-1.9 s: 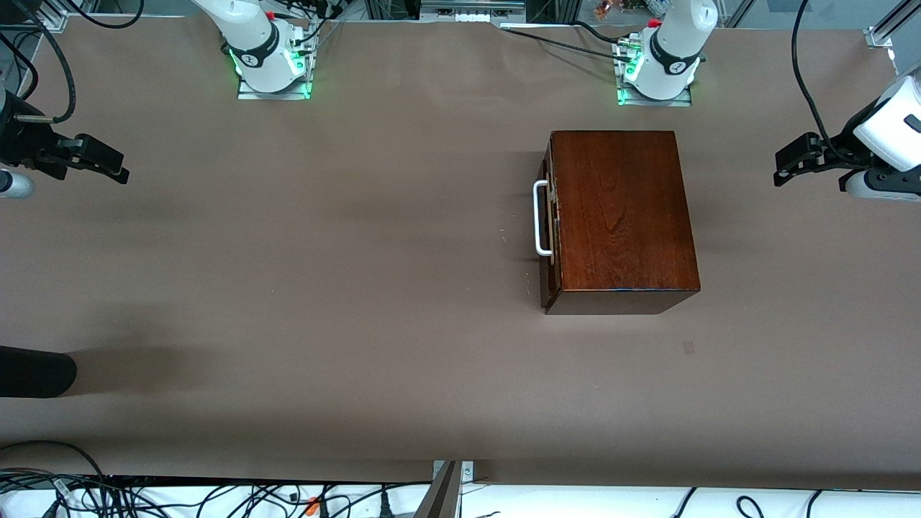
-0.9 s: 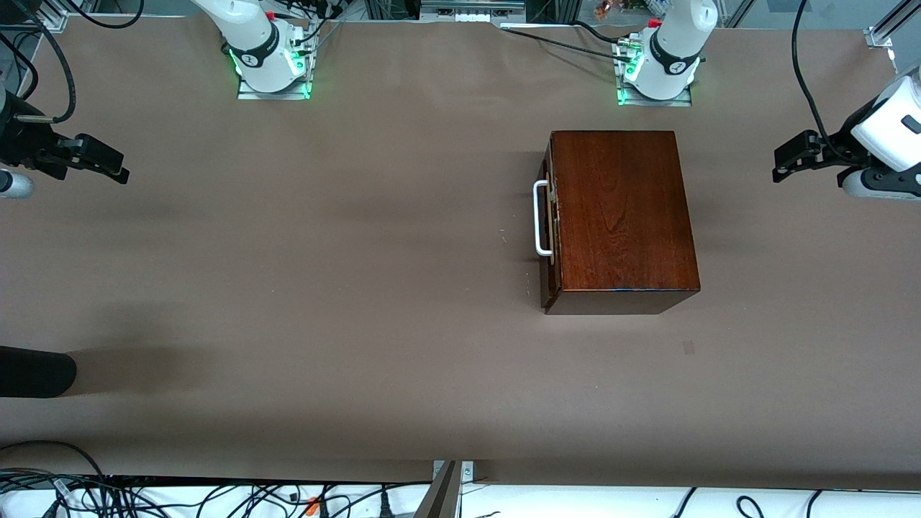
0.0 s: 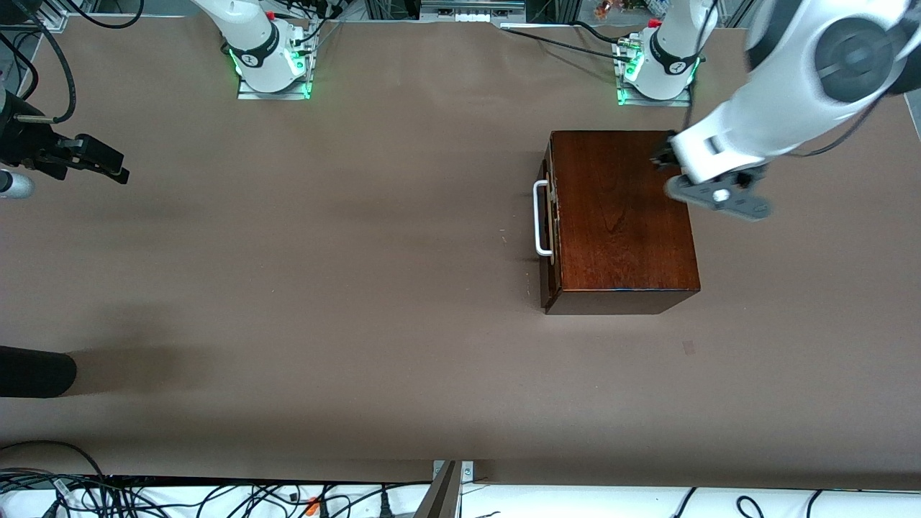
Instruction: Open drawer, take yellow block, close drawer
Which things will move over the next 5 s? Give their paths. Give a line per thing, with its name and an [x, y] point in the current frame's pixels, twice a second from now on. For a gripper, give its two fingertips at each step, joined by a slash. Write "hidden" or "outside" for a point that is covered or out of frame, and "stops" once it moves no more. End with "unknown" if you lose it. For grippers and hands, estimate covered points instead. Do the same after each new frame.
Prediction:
robot's left gripper: [656, 166]/[709, 183] [556, 182]/[605, 193] [497, 184]/[542, 188] [492, 196]/[533, 198] [493, 204]/[533, 207] [498, 210]/[538, 211] [497, 214]/[537, 213] [500, 220]/[539, 218] [498, 220]/[538, 218] [482, 216]/[521, 215] [464, 215]/[503, 215]

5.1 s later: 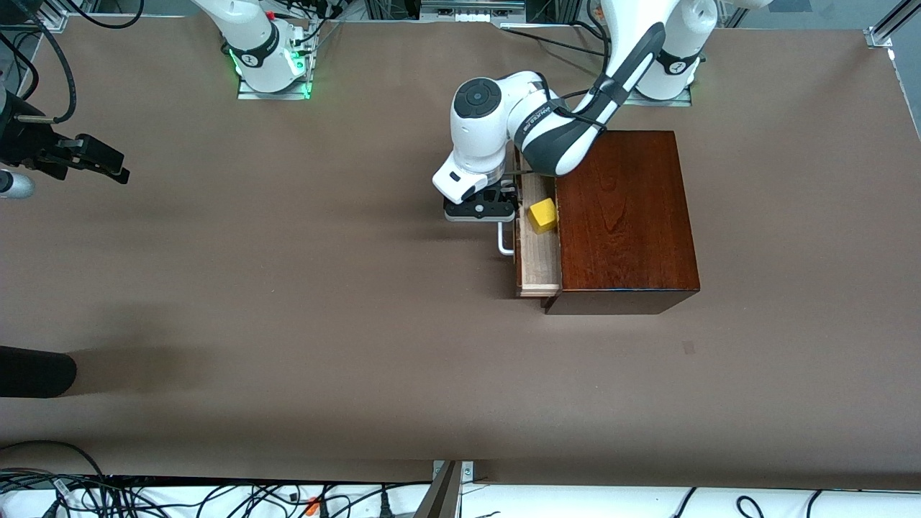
robot's left gripper: [461, 215]/[501, 215] [453, 214]/[493, 214] [466, 206]/[509, 204] [534, 197]/[584, 199] [650, 194]/[705, 204] [750, 190]/[808, 200] [811, 184]/[874, 190] [797, 176]/[856, 180] [793, 177]/[852, 181] stops
robot's right gripper: [67, 175]/[124, 178] [67, 174]/[124, 178] [67, 174]/[124, 178] [83, 170]/[136, 181] [203, 144]/[246, 172] [366, 130]/[385, 172] [467, 137]/[470, 181] [515, 168]/[518, 209] [529, 189]/[537, 225] [526, 194]/[538, 228] [525, 203]/[537, 235]

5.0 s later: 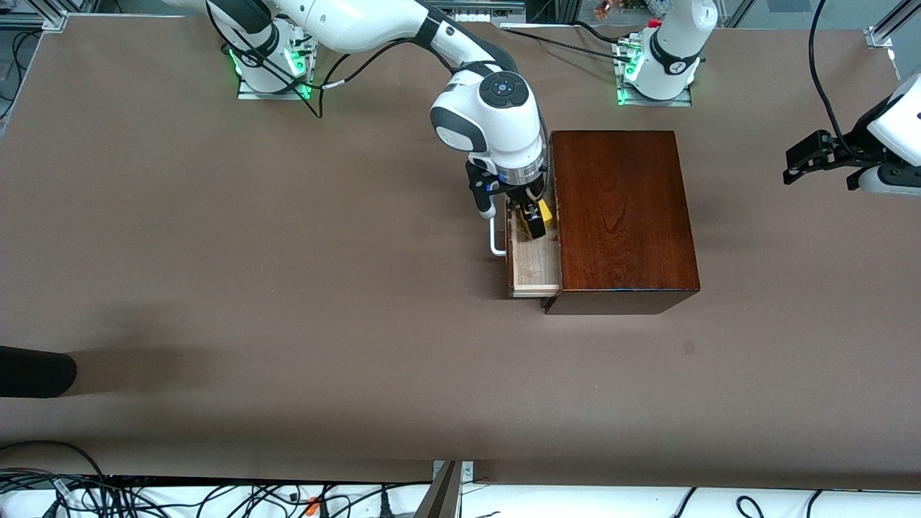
yellow block: [535, 216] [536, 208] [536, 200] [533, 192] [461, 183] [340, 190] [220, 211] [169, 253] [176, 283] [182, 290] [190, 292]
robot's left gripper: [788, 178]/[847, 183] [787, 178]/[847, 183] [787, 179]/[847, 183] [788, 179]/[847, 183] [788, 179]/[848, 183] [789, 179]/[848, 183] [789, 179]/[848, 183] [761, 161]/[816, 169] [624, 134]/[670, 158] [532, 141]/[568, 176] [480, 167]/[493, 210]
robot's right gripper: [526, 203]/[537, 235] [527, 204]/[538, 233] [527, 208]/[533, 228] [531, 180]/[537, 202] [462, 168]/[469, 194] [335, 179]/[353, 202] [192, 203]/[216, 216] [148, 255]/[170, 260] [164, 284]/[185, 288] [169, 293]/[191, 294] [183, 294]/[204, 294]

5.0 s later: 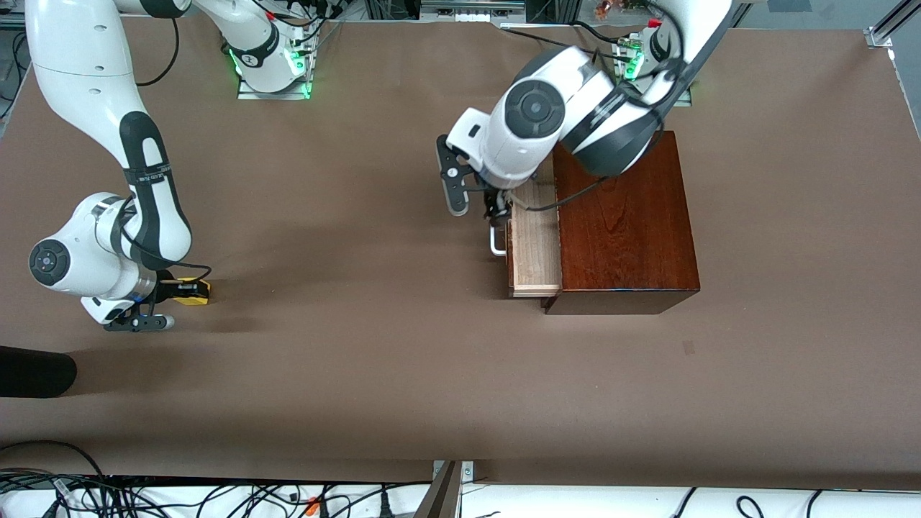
wooden drawer with white handle: [528, 220] [528, 220] [528, 220] [528, 220] [529, 220] [530, 220] [535, 220] [541, 220] stops
robot's left gripper: [479, 172]/[489, 215] [478, 202]/[474, 242] [487, 205]/[481, 243] [495, 205]/[488, 243] [488, 207]/[482, 245] [481, 207]/[475, 245] [490, 209]/[485, 247] [511, 211]/[508, 250] [523, 213]/[522, 253] stops
robot's right gripper: [183, 294]/[204, 294] [166, 297]/[203, 298] [108, 277]/[149, 278] [79, 229]/[125, 234] [86, 193]/[135, 196] [80, 178]/[133, 184] [80, 178]/[134, 185] [72, 179]/[126, 184] stops

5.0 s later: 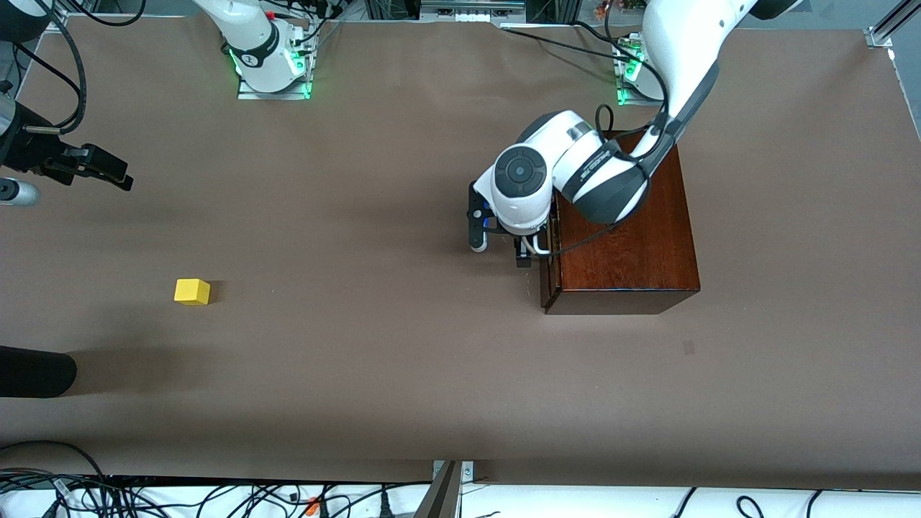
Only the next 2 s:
robot's left gripper: [522, 214]/[524, 255] [543, 191]/[571, 230] [663, 186]/[711, 217] [763, 189]/[826, 208] [798, 178]/[862, 183]

